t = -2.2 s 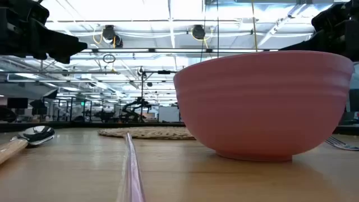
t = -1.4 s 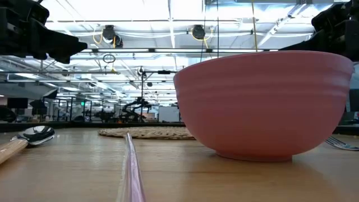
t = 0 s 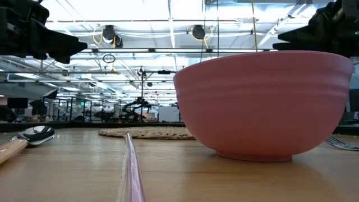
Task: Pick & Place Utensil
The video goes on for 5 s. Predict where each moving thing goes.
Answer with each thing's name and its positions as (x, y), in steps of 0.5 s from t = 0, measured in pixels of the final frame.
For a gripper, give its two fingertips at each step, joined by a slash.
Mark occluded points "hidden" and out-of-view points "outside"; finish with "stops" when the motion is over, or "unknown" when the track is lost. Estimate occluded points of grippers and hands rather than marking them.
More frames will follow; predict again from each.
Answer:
pink bowl: (264, 104) (264, 104) (264, 104) (264, 104) (264, 104) (264, 104) (264, 104) (270, 101) (278, 97) (279, 94) (256, 91)
robot's left gripper: (87, 45)/(78, 40) (86, 27)/(78, 18) (83, 21)/(72, 8) (90, 24)/(79, 13) (97, 35)/(89, 24) stops
robot's right gripper: (279, 49)/(275, 56) (285, 35)/(278, 44) (283, 33)/(276, 42) (278, 29)/(270, 38) (255, 37)/(245, 51) (266, 49)/(256, 65) (263, 71)/(253, 86) (268, 93)/(262, 107) (266, 101)/(262, 110) (259, 109)/(258, 110) (254, 107)/(254, 107)

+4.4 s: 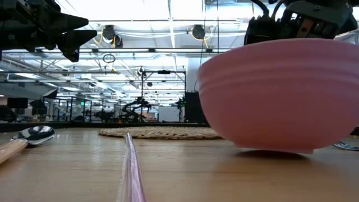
pink bowl: (284, 94) (260, 91) (237, 89) (214, 86) (204, 95) (194, 105) (186, 113) stops
robot's left gripper: (97, 33)/(88, 22) (97, 33)/(89, 22) (97, 33)/(89, 23) (97, 33)/(89, 23) (100, 37)/(94, 27) (114, 46)/(113, 39) (122, 55)/(122, 50) (122, 55)/(123, 49) (122, 55)/(122, 49) (138, 71)/(141, 65) (158, 78)/(162, 73)
robot's right gripper: (258, 108)/(257, 111) (256, 108)/(256, 109) (235, 92)/(235, 92) (216, 87)/(216, 87) (213, 94)/(213, 94) (197, 93)/(197, 93) (198, 105)/(198, 105) (196, 105)/(198, 106) (195, 96)/(199, 98) (208, 51)/(211, 55) (241, 22)/(239, 30)

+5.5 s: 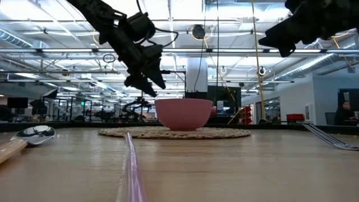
pink bowl: (183, 114) (183, 114) (183, 114) (183, 114) (183, 114) (180, 113) (177, 110) (174, 107) (175, 109) (177, 113) (176, 113)
robot's left gripper: (156, 97)/(165, 90) (160, 108)/(168, 102) (160, 109)/(167, 104) (160, 109)/(166, 105) (158, 114)/(165, 111) (160, 113)/(163, 111) (161, 112)/(163, 111) (161, 106)/(162, 105) (158, 105)/(161, 103) (157, 106)/(159, 104) (157, 110)/(160, 109)

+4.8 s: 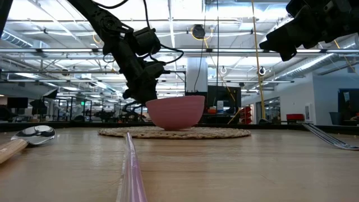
pink bowl: (176, 113) (176, 113) (172, 112) (170, 111) (170, 111) (169, 109) (169, 108) (161, 109) (148, 112) stops
robot's left gripper: (156, 111)/(159, 110) (157, 110)/(160, 109) (159, 109)/(160, 109) (159, 109)/(160, 109) (159, 109)/(161, 108) (160, 109)/(160, 108) (160, 108)/(160, 108) (153, 100)/(153, 100) (138, 103)/(139, 103) stops

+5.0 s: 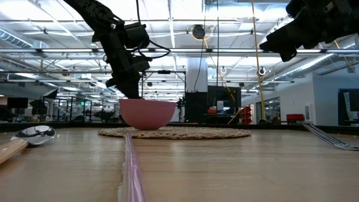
robot's left gripper: (137, 103)/(138, 103) (138, 102)/(145, 100) (140, 67)/(148, 60) (129, 8)/outside (118, 13)/outside (112, 22)/(110, 16) (110, 25)/(107, 21) stops
robot's right gripper: (268, 39)/(262, 47) (268, 39)/(263, 47) (268, 39)/(263, 47) (268, 43)/(261, 51) (280, 44)/(267, 53) (312, 51)/(296, 61) (337, 86)/(326, 93) outside outside outside outside

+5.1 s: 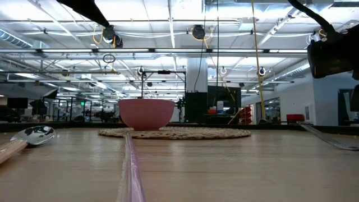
fork with red handle: (353, 144) (348, 145) (278, 121) (218, 114) (203, 131) (201, 139) (205, 139) (207, 141) (211, 142) stops
robot's left gripper: (110, 25)/(107, 22) (110, 25)/(107, 22) (110, 25)/(107, 22) (110, 25)/(107, 22) (109, 26)/(106, 23) (109, 26)/(106, 22) (109, 26)/(106, 22) (109, 26)/(106, 22) (112, 21)/(106, 12) (156, 21)/(140, 8) (196, 59)/(185, 39)
robot's right gripper: outside outside (257, 127)/(257, 127) (194, 110)/(194, 111) (181, 130)/(181, 131) (185, 130)/(185, 132) (202, 147)/(199, 148) (226, 156)/(221, 156) (212, 121)/(197, 122) (263, 42)/(241, 56) (299, 52)/(283, 62)

